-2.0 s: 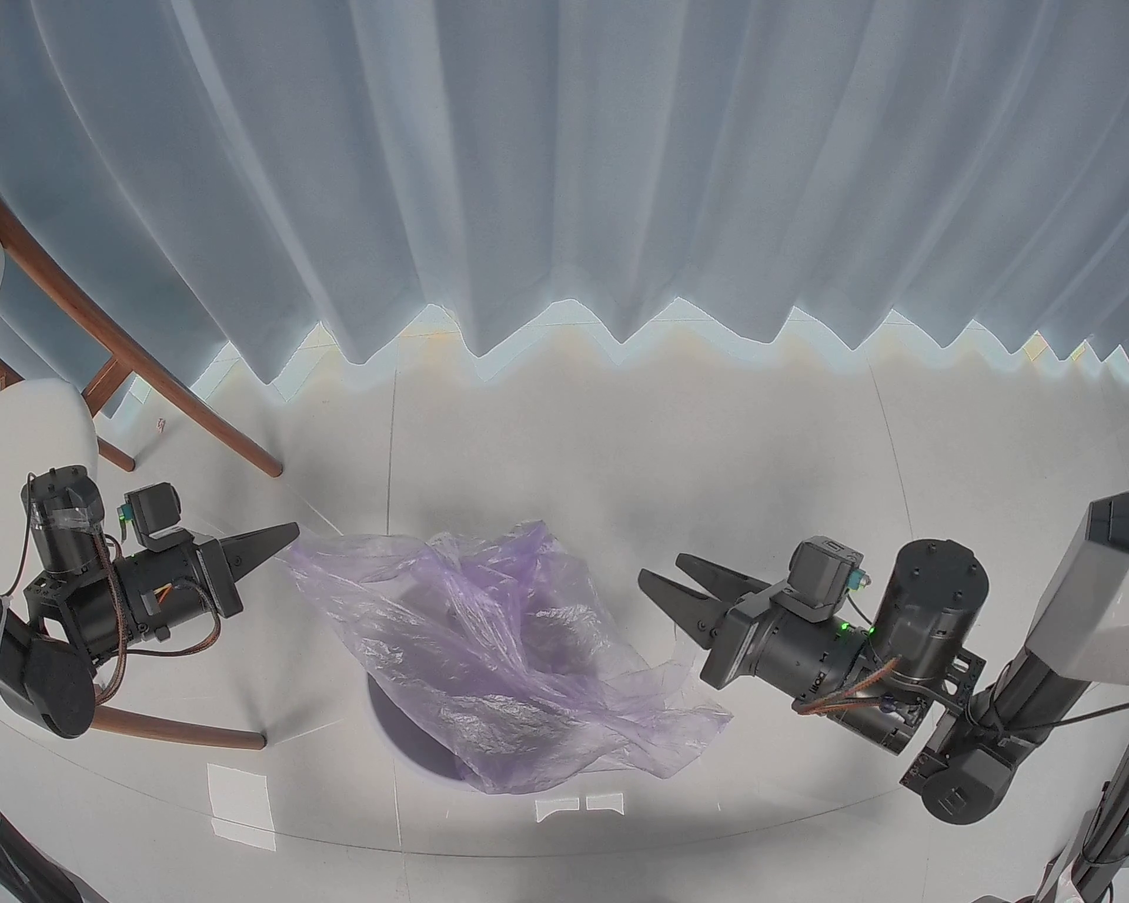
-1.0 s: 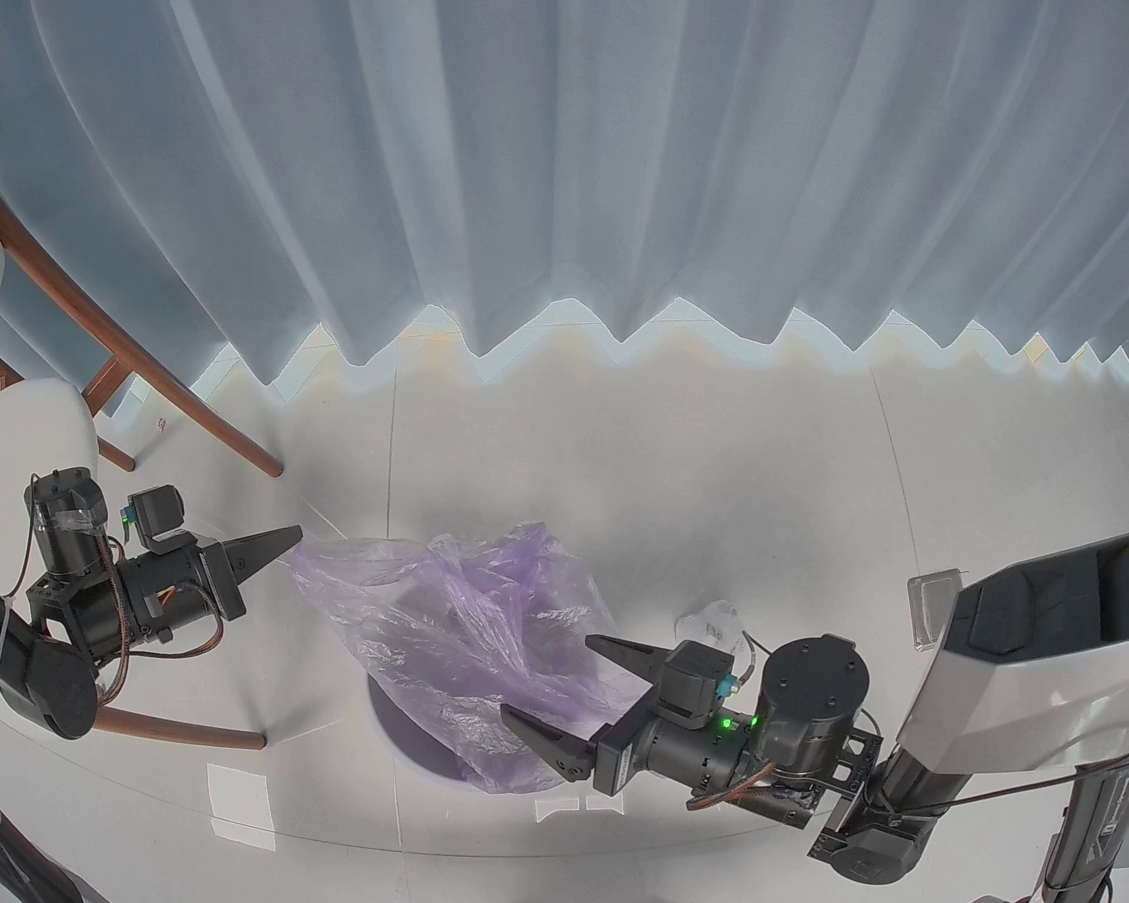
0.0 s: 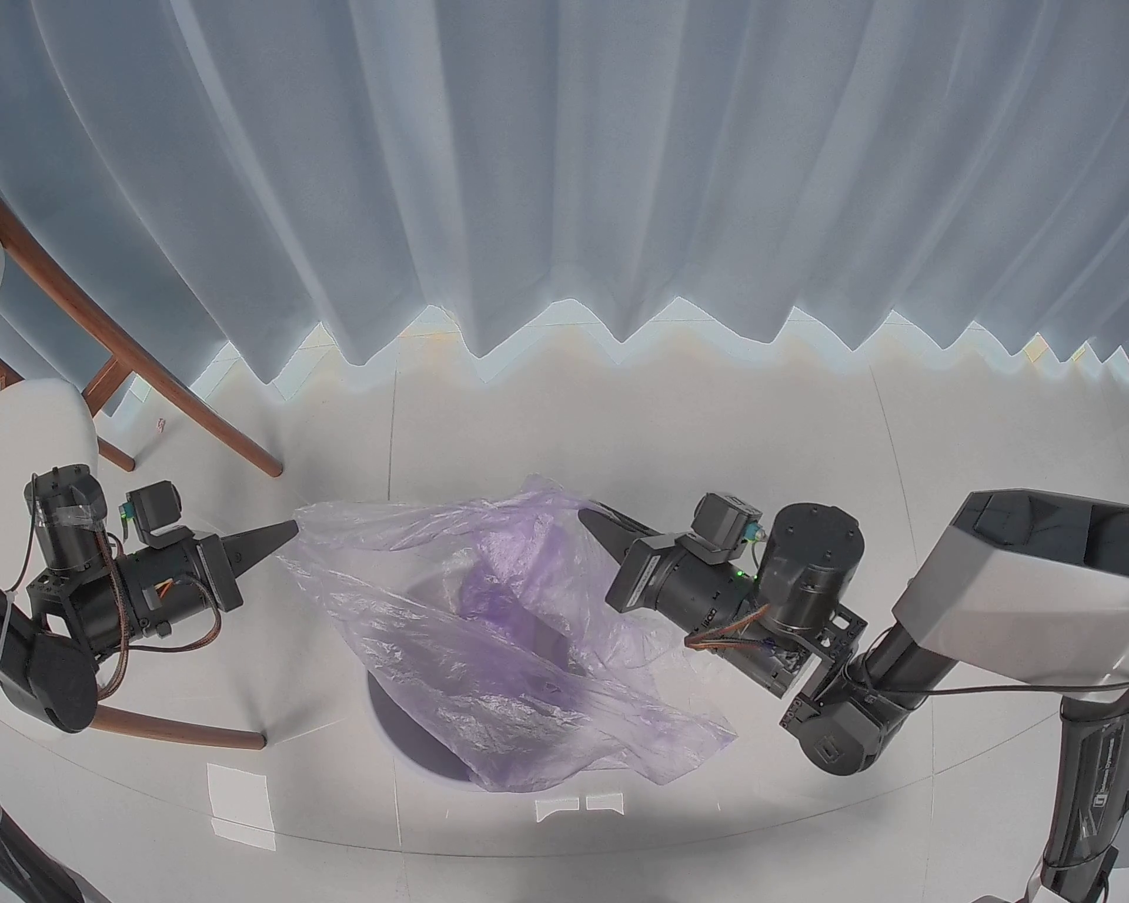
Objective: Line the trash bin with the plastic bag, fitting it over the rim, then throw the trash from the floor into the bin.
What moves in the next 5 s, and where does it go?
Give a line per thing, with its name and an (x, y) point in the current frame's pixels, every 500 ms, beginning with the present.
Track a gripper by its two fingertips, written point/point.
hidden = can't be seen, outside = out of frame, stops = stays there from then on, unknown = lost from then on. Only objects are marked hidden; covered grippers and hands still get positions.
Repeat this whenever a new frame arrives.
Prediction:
robot's left gripper: (291, 526)/(293, 527) (296, 513)/(298, 512) (304, 527)/(306, 525) (318, 546)/(319, 545) (327, 565)/(329, 563) (301, 556)/(331, 520) (262, 477)/(290, 439) (270, 563)/(293, 529) (263, 565)/(302, 555) (286, 599)/(328, 572) (319, 633)/(360, 581)
robot's right gripper: (587, 515)/(591, 515) (574, 498)/(578, 499) (580, 519)/(584, 520) (580, 541)/(583, 542) (583, 548)/(590, 550) (572, 545)/(620, 571) (648, 510)/(693, 530) (742, 484)/(788, 495) (619, 623)/(680, 602) (492, 688)/(564, 653) (408, 769)/(484, 714)

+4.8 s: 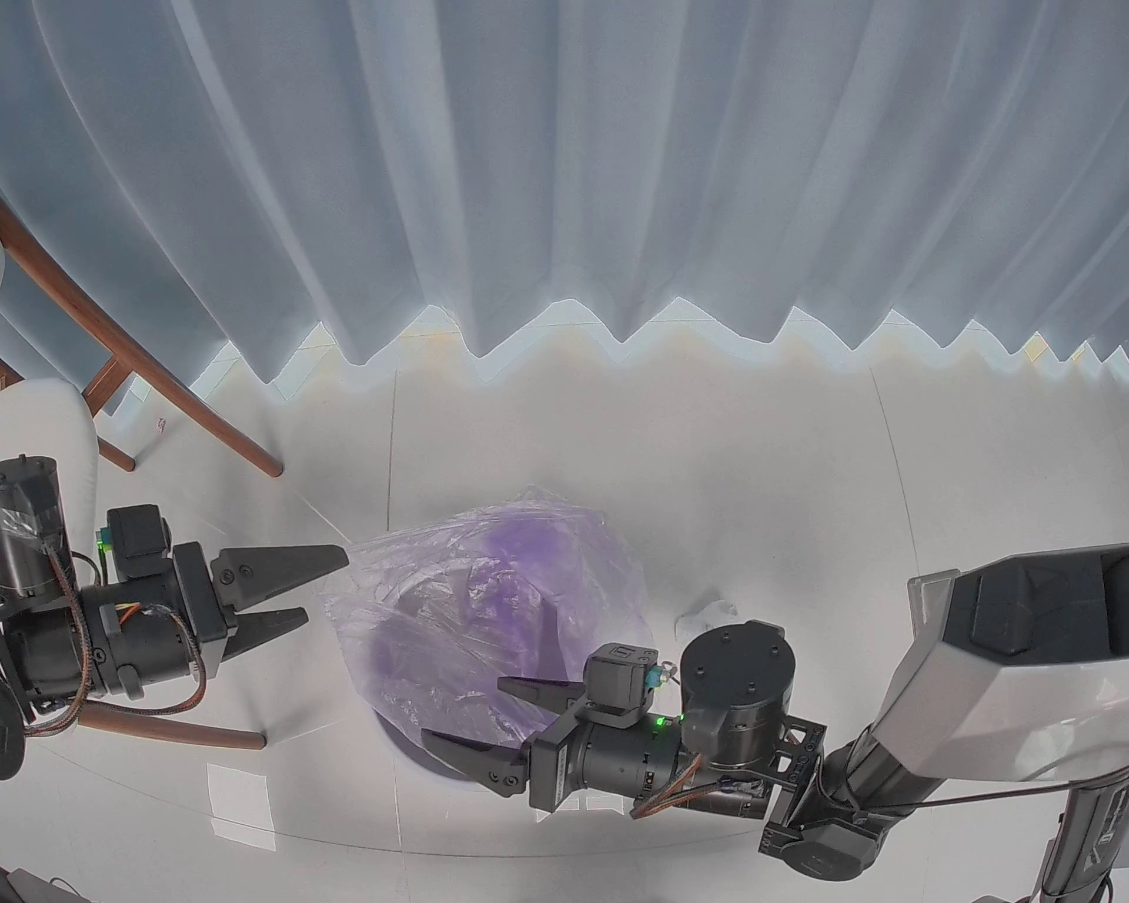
translucent purple plastic bag: (490, 631) (489, 631) (487, 631) (484, 631) (483, 632) (485, 637) (475, 645) (472, 652) (472, 653) (483, 665) (491, 676)
robot's left gripper: (304, 610)/(340, 558) (341, 669)/(390, 620) (375, 728)/(431, 683) (403, 712)/(415, 701) (400, 715)/(403, 712) (392, 733)/(395, 732) (388, 787)/(392, 787) (392, 797)/(396, 797) (396, 806)/(400, 806) (386, 807)/(390, 807) (380, 796)/(384, 796)
robot's right gripper: (432, 737)/(507, 688) (406, 819)/(479, 754) (428, 840)/(498, 770) (448, 854)/(516, 780) (566, 647)/(637, 608) (643, 632)/(709, 604) (626, 683)/(691, 655) (585, 661)/(647, 653) (547, 647)/(615, 638) (604, 669)/(608, 668) (626, 688)/(630, 687)

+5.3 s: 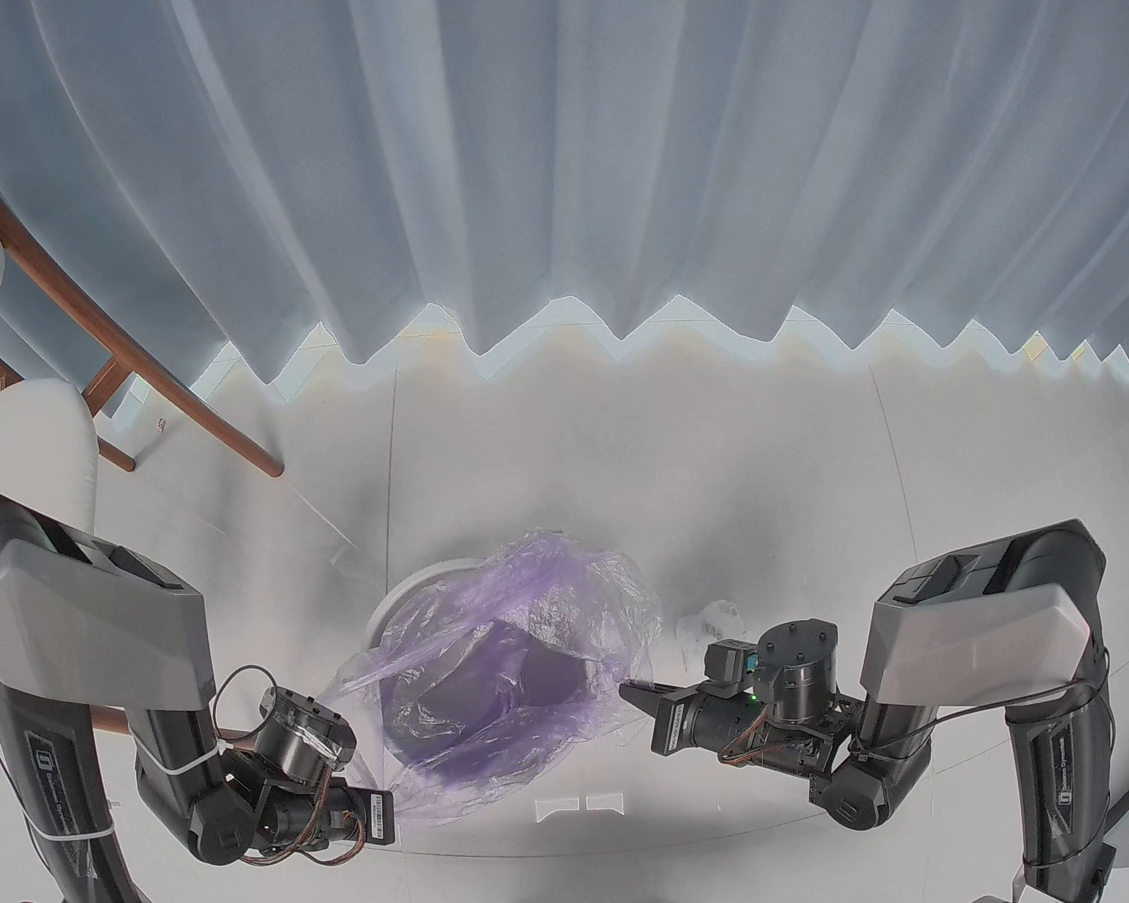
translucent purple plastic bag: (492, 679) (490, 675) (499, 665) (499, 655) (498, 635) (498, 600) (499, 564) (499, 557) (498, 559) (490, 570) (483, 581)
robot's left gripper: (374, 805)/(384, 807) (334, 752)/(419, 760) (337, 603)/(432, 615) (294, 615)/(387, 630) (302, 575)/(390, 593) (302, 506)/(375, 480) (249, 516)/(332, 511) (260, 524)/(344, 525) (308, 498)/(388, 497) (352, 493)/(357, 493) (304, 560)/(307, 560)
robot's right gripper: (626, 692)/(630, 691) (632, 696)/(636, 694) (613, 700)/(637, 694) (579, 707)/(641, 698) (597, 684)/(662, 677) (615, 629)/(674, 636) (690, 564)/(740, 580) (697, 595)/(748, 602) (688, 622)/(740, 623) stops

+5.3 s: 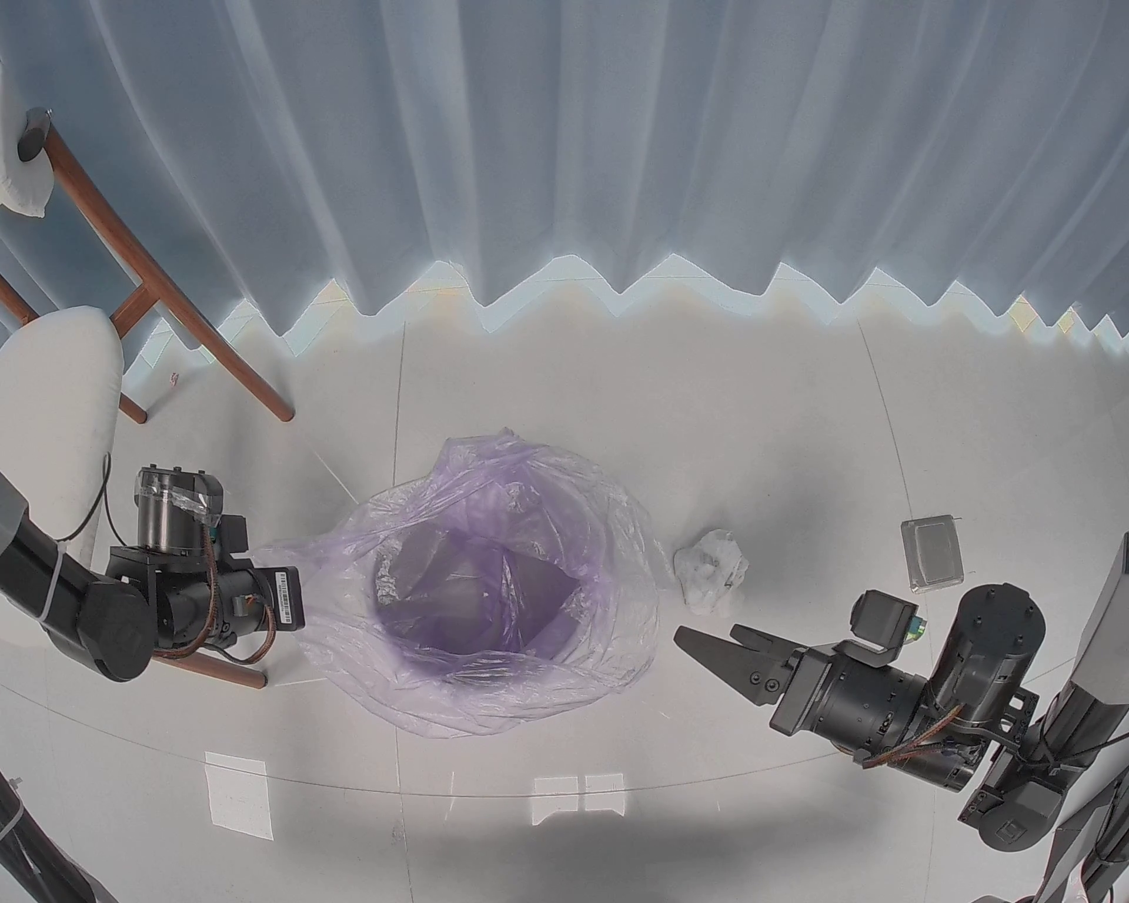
translucent purple plastic bag: (478, 587) (479, 587) (476, 577) (472, 562) (473, 564) (475, 566) (471, 589) (465, 607) (463, 601) (471, 592) (470, 592)
robot's left gripper: (295, 588)/(299, 588) (316, 587)/(319, 587) (306, 568)/(310, 567) (302, 550)/(305, 549) (305, 551)/(309, 551) (307, 559)/(311, 559) (306, 599)/(310, 599) (302, 606)/(305, 606) (316, 602)/(319, 602) (294, 600)/(346, 596) (246, 550)/(317, 544)
robot's right gripper: (685, 640)/(738, 638) (679, 652)/(734, 650) (639, 719)/(699, 707) (539, 726)/(612, 728) (538, 678)/(607, 691) (572, 680)/(589, 683) (566, 726)/(570, 726) (565, 743)/(569, 744) (578, 704)/(582, 704) (564, 709)/(618, 710) (559, 734)/(632, 726)

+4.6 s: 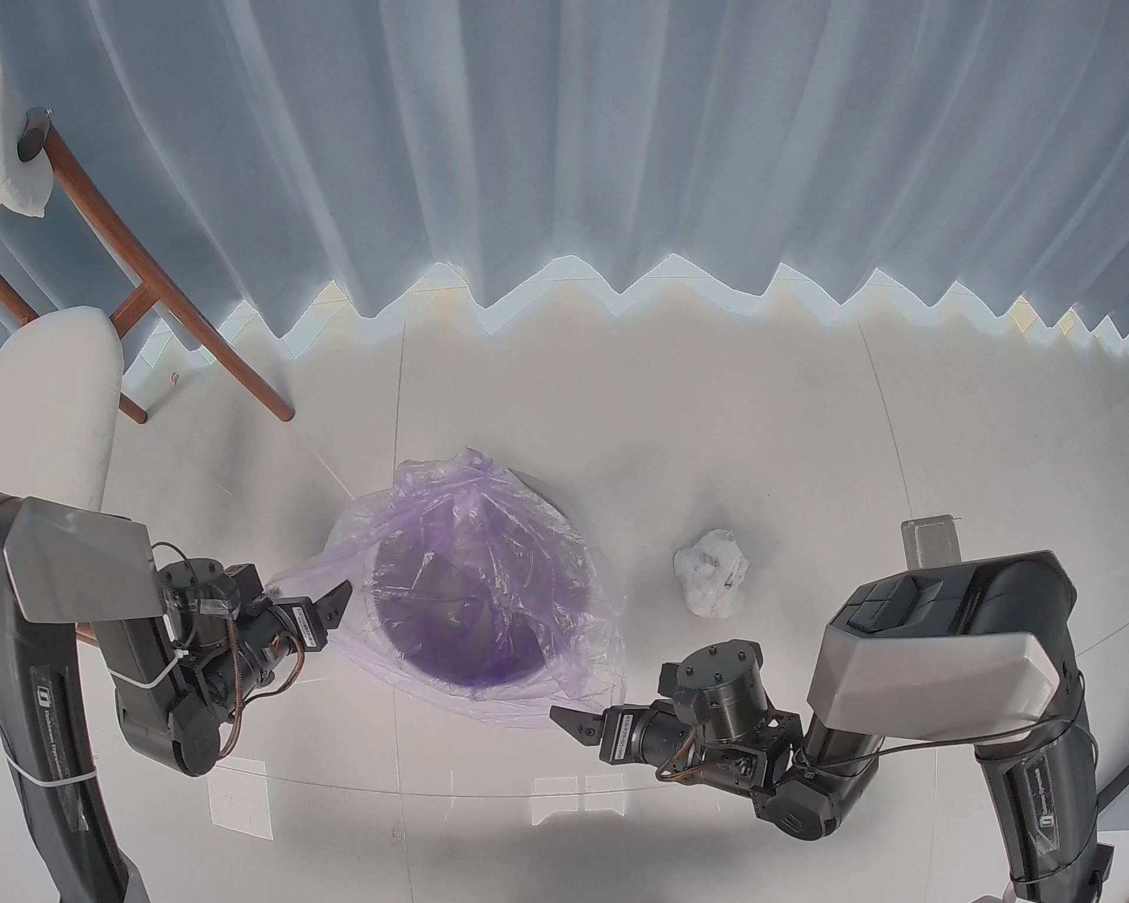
translucent purple plastic bag: (471, 591) (469, 593) (468, 593) (464, 658) (463, 677) (462, 684) (462, 684) (462, 684) (463, 684) (464, 681) (467, 666)
robot's left gripper: (280, 592)/(346, 587) (243, 535)/(314, 531) (201, 439)/(268, 447) (191, 408)/(255, 419) (255, 369)/(285, 336) (273, 386)/(323, 381) (276, 467)/(342, 524) (313, 562)/(367, 644) (336, 588)/(382, 663) (382, 599)/(389, 608) (388, 542)/(390, 544)
robot's right gripper: (558, 712)/(628, 712) (554, 738)/(627, 728) (555, 722)/(630, 706) (576, 699)/(655, 675) (565, 683)/(648, 644) (579, 657)/(591, 652) (582, 668)/(587, 665) (578, 673)/(582, 671) (577, 672)/(581, 670) (580, 668)/(585, 666) (585, 631)/(590, 630)

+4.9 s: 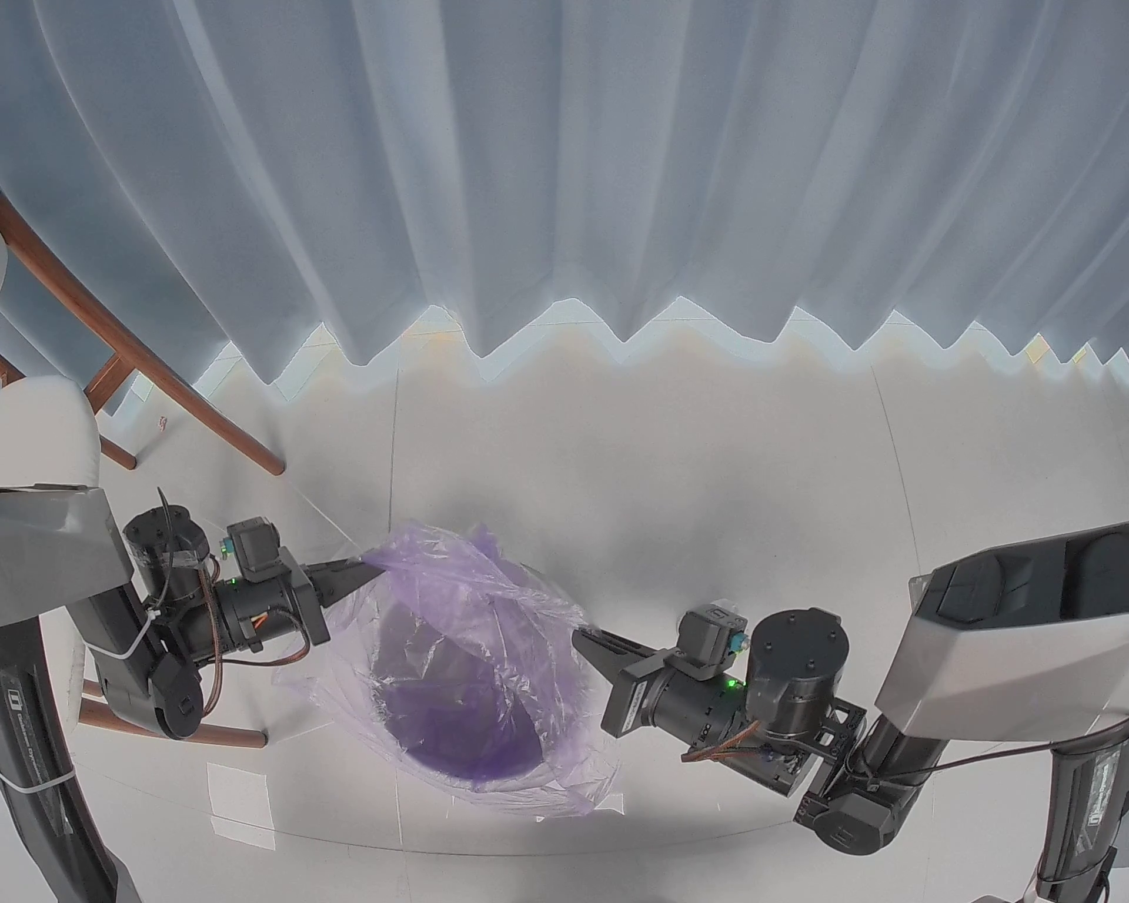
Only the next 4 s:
translucent purple plastic bag: (466, 670) (473, 647) (478, 645) (479, 647) (473, 653) (469, 657) (476, 660) (477, 655) (478, 649)
robot's left gripper: (384, 560)/(386, 561) (411, 523)/(413, 524) (432, 514)/(433, 514) (432, 531)/(434, 530) (411, 508)/(412, 506) (409, 523)/(410, 522) (409, 525)/(410, 523) (422, 538)/(422, 536) (416, 547)/(420, 522)
robot's right gripper: (580, 639)/(585, 638) (618, 583)/(623, 583) (628, 564)/(632, 564) (647, 579)/(651, 579) (638, 589)/(642, 590) (640, 598)/(644, 598) (650, 611)/(654, 612) (657, 617)/(660, 618) (659, 617)/(662, 618)

